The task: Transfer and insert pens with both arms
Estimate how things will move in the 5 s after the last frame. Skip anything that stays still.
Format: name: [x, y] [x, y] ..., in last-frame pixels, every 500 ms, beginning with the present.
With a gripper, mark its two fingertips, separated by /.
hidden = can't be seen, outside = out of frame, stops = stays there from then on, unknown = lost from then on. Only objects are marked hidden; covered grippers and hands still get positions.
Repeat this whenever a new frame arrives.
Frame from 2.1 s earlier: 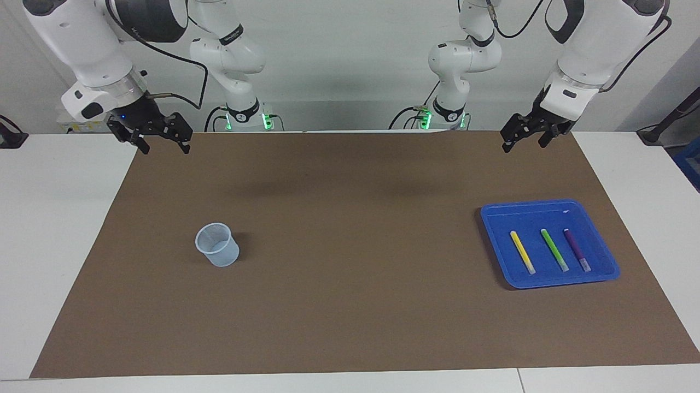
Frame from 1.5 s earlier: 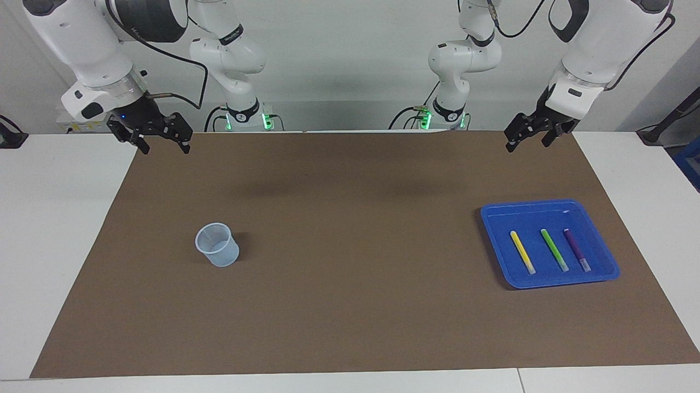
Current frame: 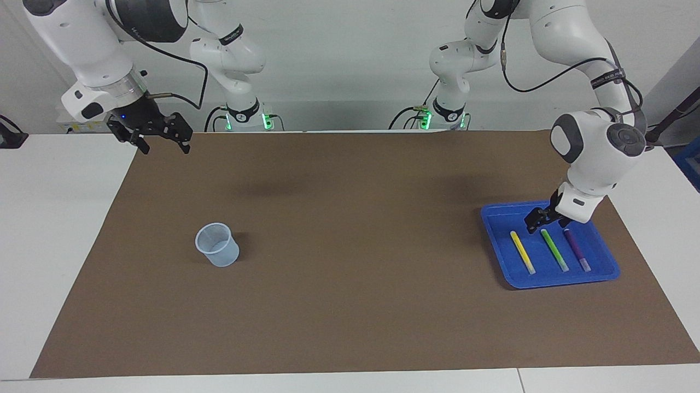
yellow pen: [523, 252] [523, 252] [523, 252] [524, 251] [525, 249] [527, 240] [508, 216] [463, 191] [409, 170] [355, 158] [311, 148]
robot's left gripper: [532, 231]/[561, 225] [513, 243]/[540, 238] [513, 244]/[530, 241] [517, 243]/[522, 242] [517, 242]/[522, 241] [518, 230]/[523, 229] [506, 206]/[511, 205] [458, 178]/[462, 177] [403, 157]/[407, 157] [348, 147]/[352, 146] [300, 134]/[304, 133]
robot's right gripper: [148, 151]/[186, 150] [148, 151]/[186, 150] [148, 151]/[186, 150] [152, 151]/[189, 150] [159, 144]/[195, 144] [159, 145]/[196, 142] [161, 145]/[198, 142] [169, 145]/[204, 142] [203, 154]/[236, 147] [234, 156]/[261, 150] [249, 161]/[270, 158]

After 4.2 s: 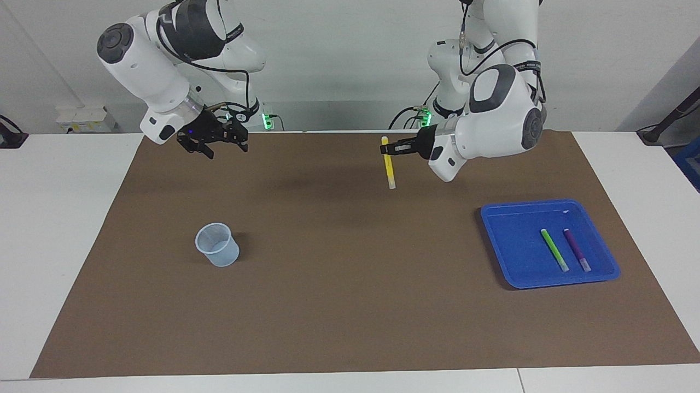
yellow pen: [388, 163] [333, 155] [299, 143] [278, 151] [276, 151] [275, 152] [275, 153] [274, 153] [268, 155] [250, 159] [229, 174]
robot's left gripper: [382, 151]/[386, 150] [326, 144]/[330, 143] [289, 132]/[294, 131] [267, 136]/[271, 136] [262, 138]/[267, 138] [263, 139]/[267, 139] [263, 139]/[268, 139] [264, 139]/[268, 139] [261, 138]/[271, 138] [291, 133]/[315, 129] [353, 151]/[373, 143]
robot's right gripper: [214, 156]/[245, 149] [246, 155]/[270, 150] [250, 167]/[270, 164] [265, 162]/[288, 158] [265, 156]/[286, 151] [272, 155]/[284, 152] [274, 154]/[282, 153] [274, 155]/[279, 153] [269, 156]/[273, 155] [254, 160]/[258, 159] [227, 176]/[230, 177]

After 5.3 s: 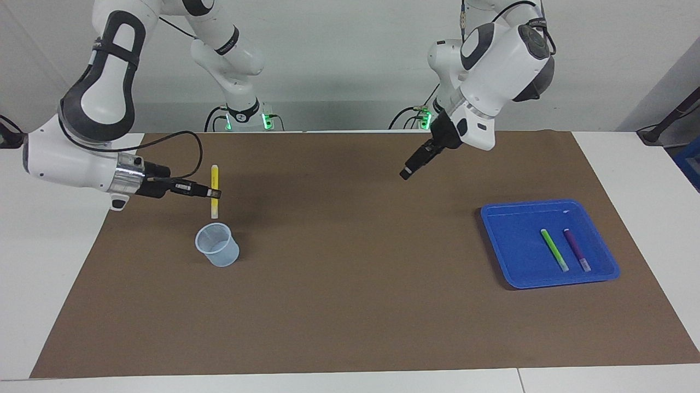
yellow pen: [214, 191] [212, 204] [211, 210] [213, 218] [211, 219] [218, 236] [219, 242] stops
robot's left gripper: [405, 177]/[422, 164] [482, 190]/[504, 177] [509, 212]/[537, 201] [525, 228]/[557, 222] [544, 234]/[575, 230] [543, 245]/[573, 241] [542, 255]/[570, 251] [546, 256]/[569, 253] [545, 257]/[563, 255] [553, 257]/[560, 256] [553, 256]/[559, 255]
robot's right gripper: [217, 194]/[220, 195] [215, 204]/[217, 205] [212, 210]/[214, 212] [216, 217]/[218, 219] [214, 219]/[216, 221] [210, 221]/[215, 226] [209, 219]/[216, 225] [206, 195]/[220, 198] [189, 167]/[211, 167] [179, 147]/[205, 146] [182, 145]/[213, 144]

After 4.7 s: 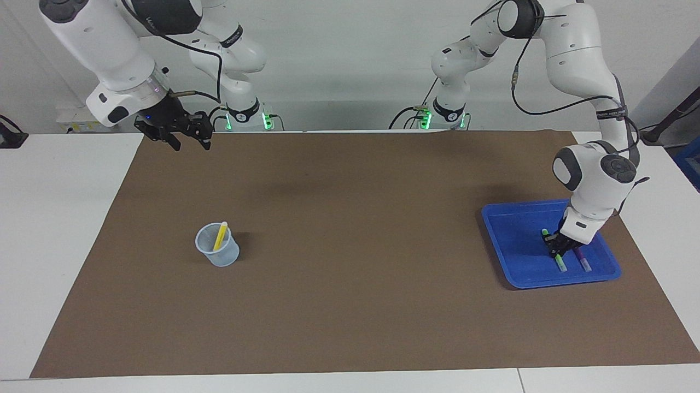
green pen: [555, 250] [548, 248] [542, 244] [531, 230] [489, 222] [426, 214] [368, 190] [333, 175] [312, 166] stops
robot's left gripper: [554, 256]/[559, 256] [549, 255]/[554, 254] [543, 253]/[547, 251] [537, 235]/[540, 233] [493, 230]/[494, 226] [434, 222]/[433, 217] [374, 198]/[372, 193] [333, 179]/[332, 175] [312, 170]/[311, 166] stops
robot's right gripper: [179, 147]/[207, 146] [177, 144]/[211, 143] [173, 141]/[208, 140] [175, 141]/[207, 140] [194, 139]/[224, 137] [206, 142]/[232, 141] [254, 147]/[278, 148] [259, 157]/[282, 151] [276, 163]/[298, 157] stops

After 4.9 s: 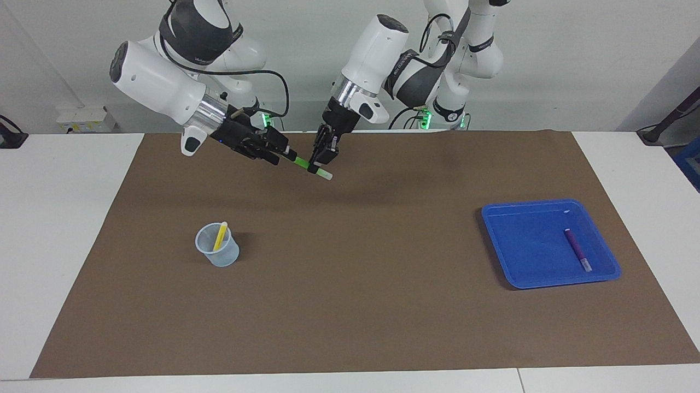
green pen: [307, 166] [307, 166] [307, 166] [308, 167] [308, 167] [301, 172] [286, 178] [253, 185] [207, 198] [205, 213] [208, 229]
robot's left gripper: [311, 172]/[310, 169] [310, 173]/[309, 169] [310, 173]/[309, 169] [310, 173]/[310, 170] [310, 173]/[310, 170] [311, 175]/[309, 164] [319, 173]/[319, 158] [370, 191]/[371, 173] [432, 205]/[431, 182] [471, 205]/[474, 183] [517, 205]/[526, 187]
robot's right gripper: [278, 161]/[294, 157] [284, 162]/[295, 159] [286, 162]/[295, 160] [291, 161]/[297, 159] [292, 160]/[297, 159] [289, 164]/[294, 162] [274, 170]/[280, 168] [243, 178]/[250, 176] [193, 190]/[200, 188] [192, 211]/[199, 209] [193, 217]/[200, 216]

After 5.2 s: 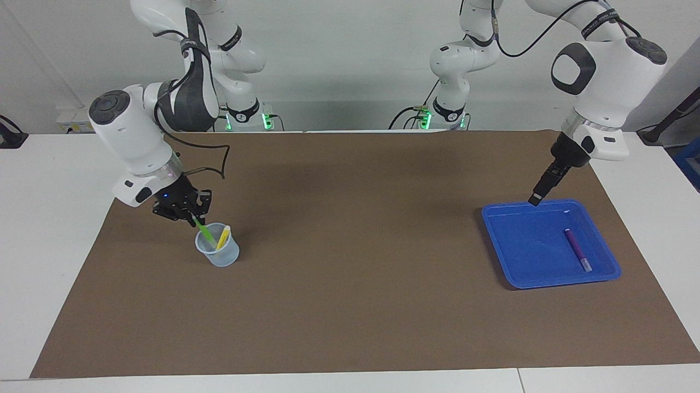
purple pen: [579, 250] [579, 250] [579, 250] [579, 250] [579, 250] [578, 250] [573, 251] [569, 250] [556, 252] [542, 250] [527, 247]
robot's left gripper: [535, 203]/[548, 188] [567, 209]/[596, 199] [580, 229]/[613, 223] [566, 250]/[597, 246] [565, 252]/[595, 248] [559, 253]/[585, 250] [561, 254]/[577, 252] [567, 252]/[572, 251] [553, 254]/[557, 253] [552, 253]/[557, 251] [534, 253]/[538, 250]
robot's right gripper: [195, 224]/[202, 222] [192, 227]/[209, 223] [177, 202]/[203, 196] [161, 159]/[198, 152] [160, 153]/[198, 148] [155, 154]/[194, 150] [154, 154]/[192, 150] stops

